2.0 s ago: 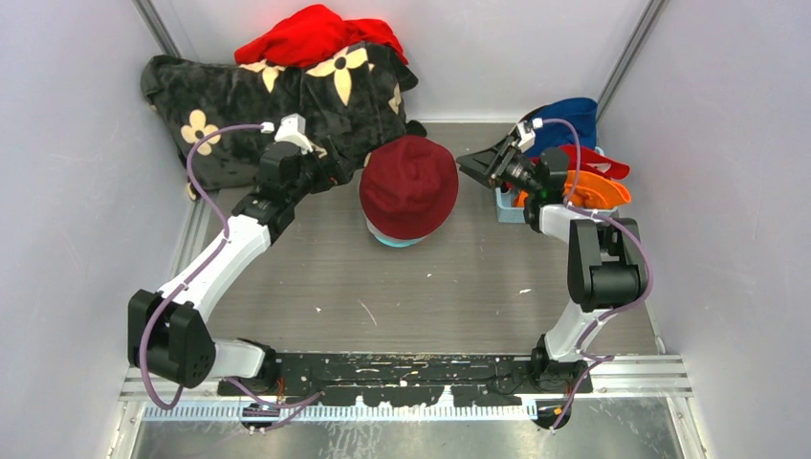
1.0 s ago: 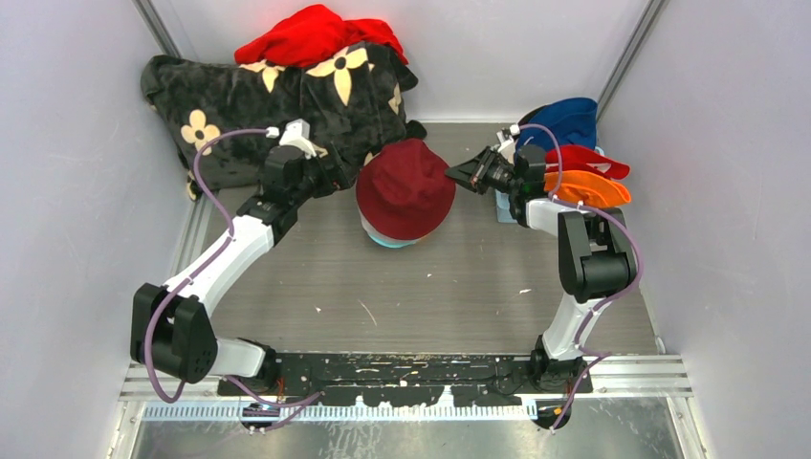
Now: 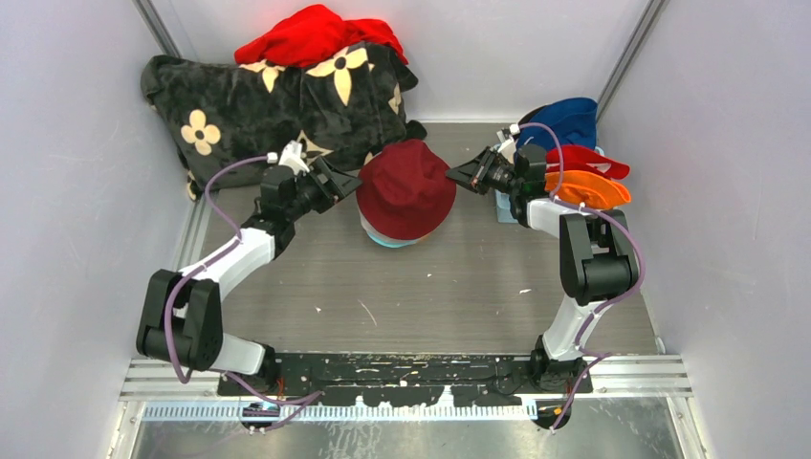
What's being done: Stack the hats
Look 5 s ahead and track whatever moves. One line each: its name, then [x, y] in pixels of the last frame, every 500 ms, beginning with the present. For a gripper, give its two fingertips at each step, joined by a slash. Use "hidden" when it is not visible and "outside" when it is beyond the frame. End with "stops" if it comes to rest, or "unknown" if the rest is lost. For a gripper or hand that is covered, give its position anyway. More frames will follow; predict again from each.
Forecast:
orange bucket hat: [575, 191] [575, 191] [575, 191] [575, 191] [575, 191] [575, 191] [575, 191] [575, 191] [575, 191] [570, 192] [553, 188]
robot's left gripper: [344, 192]/[360, 180] [363, 189]/[367, 184] [362, 187]/[362, 187] [358, 190]/[358, 190] [359, 192]/[360, 191] [336, 196]/[346, 188] [317, 194]/[332, 185] [306, 176]/[324, 165] stops
robot's right gripper: [445, 174]/[446, 174] [445, 174]/[446, 174] [446, 176]/[446, 176] [447, 182]/[448, 182] [447, 182]/[447, 183] [454, 170]/[463, 177] [493, 145]/[510, 153] [507, 182]/[531, 189] [485, 198]/[509, 202] [488, 189]/[499, 191] [480, 174]/[483, 175]

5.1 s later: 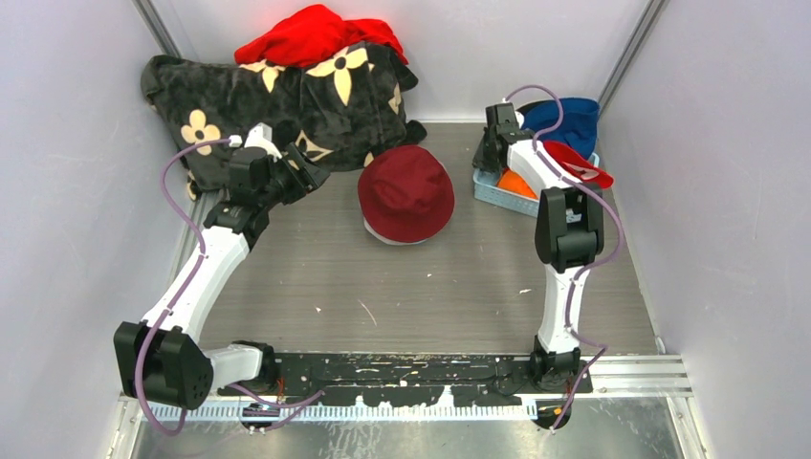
orange bucket hat: [547, 186] [533, 176] [530, 174] [532, 176] [532, 176] [532, 177] [526, 182] stops
red bucket hat: [561, 165] [548, 153] [540, 153] [540, 153] [540, 153] [539, 154] [537, 164] [544, 178] stops
blue bucket hat: [560, 128] [550, 120] [550, 120] [550, 120] [550, 120] [552, 122] [569, 139] [585, 157] stops
black and beige hat: [532, 133] [522, 123] [522, 123] [522, 123] [522, 123] [524, 123] [540, 129] [556, 141] stops
robot's right gripper: [475, 167]/[478, 168] [459, 141]/[470, 148] [483, 105]/[505, 112] [494, 167]/[525, 167] [495, 182]/[527, 176] [496, 189]/[521, 184] [497, 185]/[505, 184] [492, 180]/[503, 181] [488, 153]/[507, 154] [511, 163]/[529, 165] [521, 168]/[538, 169]

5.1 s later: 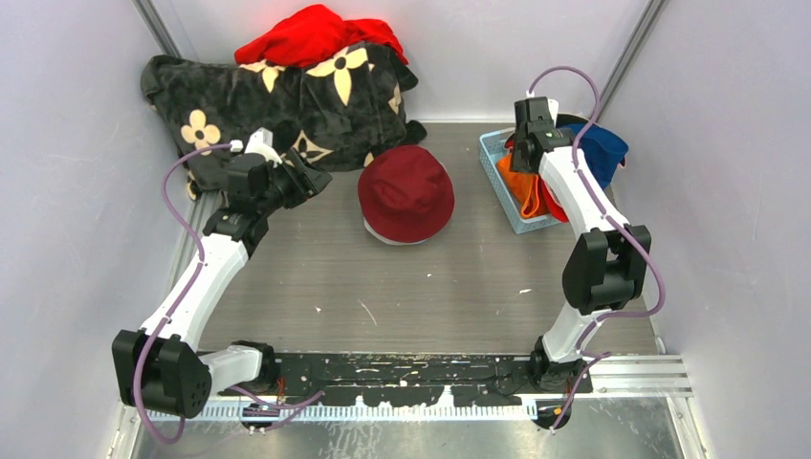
orange bucket hat: [523, 185] [523, 184] [513, 164] [486, 111] [441, 115] [387, 92] [329, 113] [335, 148] [363, 161] [390, 169] [408, 179]
robot's left gripper: [310, 186]/[328, 176] [310, 186]/[329, 176] [310, 187]/[328, 176] [309, 185]/[327, 175] [306, 183]/[325, 172] [300, 181]/[319, 171] [279, 176]/[301, 166] [274, 180]/[297, 169] [276, 179]/[299, 168] [282, 177]/[304, 167] [290, 175]/[311, 165]
robot's right gripper: [524, 169]/[541, 171] [529, 177]/[536, 177] [527, 165]/[528, 165] [507, 83]/[508, 83] [447, 54]/[448, 54] [382, 46]/[382, 46] [336, 67]/[336, 67] [347, 122]/[347, 122] [397, 117]/[397, 117] [446, 136]/[446, 136] [456, 166]/[456, 166]

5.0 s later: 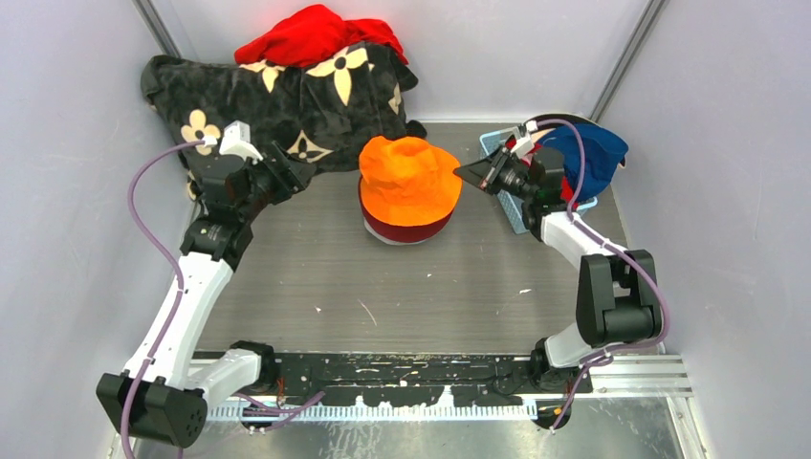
robot's left gripper: [291, 175]/[312, 165] [326, 179]/[342, 170] [352, 181]/[361, 171] [363, 192]/[367, 179] [369, 186]/[369, 185] [363, 194]/[363, 194] [360, 199]/[361, 199] [360, 200]/[360, 199] [325, 210]/[338, 200] [310, 198]/[324, 189] [310, 199]/[324, 190]
robot's right gripper: [456, 170]/[456, 170] [454, 186]/[454, 186] [453, 189]/[454, 189] [453, 187]/[454, 188] [454, 187]/[454, 187] [455, 190]/[455, 190] [453, 190]/[453, 190] [451, 191]/[452, 191] [474, 178]/[490, 186] [511, 155]/[534, 159] [521, 171]/[544, 174]

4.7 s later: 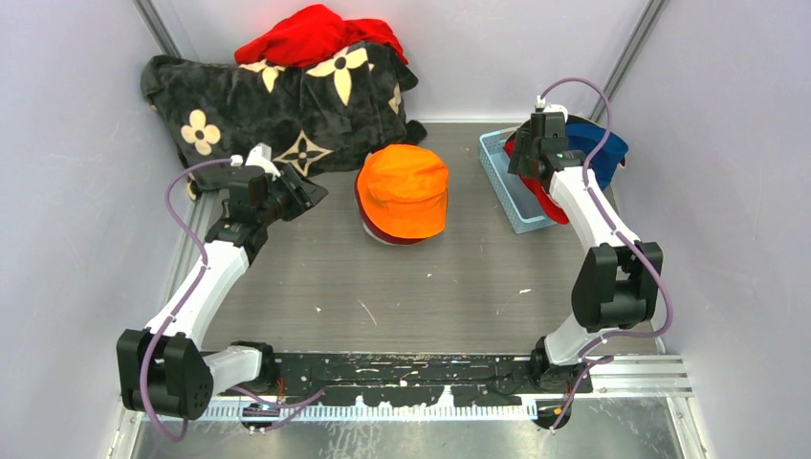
red bucket hat: [541, 179] [540, 179] [522, 141] [491, 115] [426, 69] [373, 105] [362, 131] [394, 154] [406, 175] stops
robot's left gripper: [310, 199]/[324, 190] [310, 199]/[324, 190] [310, 196]/[324, 187] [309, 193]/[323, 185] [307, 190]/[321, 182] [298, 190]/[312, 182] [296, 193]/[311, 185] [300, 188]/[314, 180] [302, 186]/[316, 177] [321, 183]/[334, 175] [327, 183]/[341, 175]
robot's right gripper: [518, 166]/[541, 170] [520, 180]/[538, 181] [530, 141]/[531, 141] [494, 70]/[495, 70] [439, 30]/[439, 30] [362, 61]/[362, 61] [383, 108]/[383, 108] [434, 132]/[434, 132] [444, 166]/[445, 166] [452, 173]/[456, 176] [454, 175]/[455, 176]

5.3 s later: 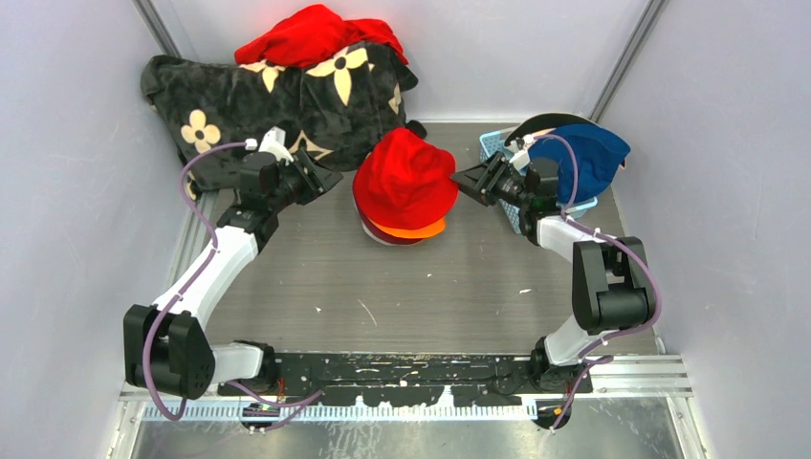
robot's left gripper: [327, 182]/[341, 175] [327, 182]/[340, 175] [342, 177]/[353, 169] [353, 177]/[362, 168] [361, 177]/[361, 176] [357, 184]/[357, 184] [356, 188]/[356, 187] [347, 214]/[347, 213] [329, 199]/[332, 197] [301, 179]/[330, 164] [305, 183]/[334, 169]
robot's right gripper: [451, 176]/[457, 185] [453, 180]/[453, 180] [452, 182]/[452, 182] [447, 184]/[447, 184] [446, 184]/[446, 184] [447, 188]/[448, 188] [447, 191]/[447, 191] [444, 197]/[444, 197] [456, 178]/[471, 186] [525, 120]/[557, 132] [555, 160]/[583, 172]

